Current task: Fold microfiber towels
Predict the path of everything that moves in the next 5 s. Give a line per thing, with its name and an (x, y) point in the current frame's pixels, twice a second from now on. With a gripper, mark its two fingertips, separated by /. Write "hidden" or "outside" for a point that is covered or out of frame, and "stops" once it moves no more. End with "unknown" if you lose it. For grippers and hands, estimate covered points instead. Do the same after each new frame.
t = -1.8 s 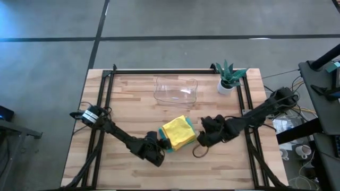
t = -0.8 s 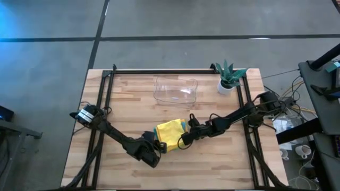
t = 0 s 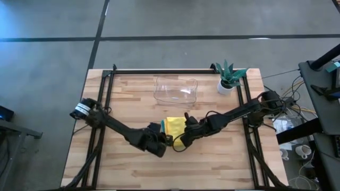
stack of folded yellow and teal towels: (175, 132) (172, 116) (171, 95) (174, 86) (174, 88) (174, 90) (174, 92) (174, 93) stops
robot's left gripper: (167, 132)/(167, 132) (166, 119)/(167, 119) (163, 95)/(164, 95) (166, 86)/(166, 86) (163, 89)/(163, 89) (161, 98)/(162, 98) (161, 94)/(163, 95) (156, 94)/(160, 96) (164, 87)/(167, 89) (165, 92)/(168, 94) (170, 95)/(172, 98)
robot's right gripper: (188, 136)/(188, 136) (186, 121)/(186, 121) (185, 99)/(185, 99) (186, 91)/(187, 91) (184, 95)/(184, 95) (185, 98)/(186, 98) (185, 97)/(188, 96) (190, 93)/(194, 91) (180, 94)/(182, 93) (187, 99)/(187, 99) (184, 100)/(184, 100)

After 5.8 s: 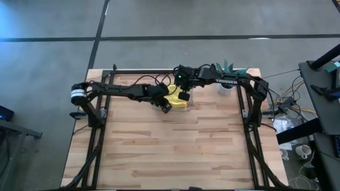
robot's left gripper: (165, 99)/(167, 102) (157, 101)/(159, 105) (143, 107)/(144, 112) (137, 105)/(137, 110) (132, 106)/(132, 111) (131, 109)/(130, 114) (133, 110)/(132, 115) (133, 113)/(133, 118) (134, 113)/(133, 118) (135, 116)/(135, 117) (135, 114)/(135, 114)
robot's right gripper: (181, 86)/(181, 86) (181, 86)/(181, 86) (183, 101)/(183, 101) (195, 112)/(195, 112) (208, 113)/(208, 113) (221, 116)/(221, 116) (220, 118)/(220, 118) (221, 114)/(221, 114) (216, 115)/(216, 115) (215, 113)/(215, 113) (213, 112)/(213, 112)

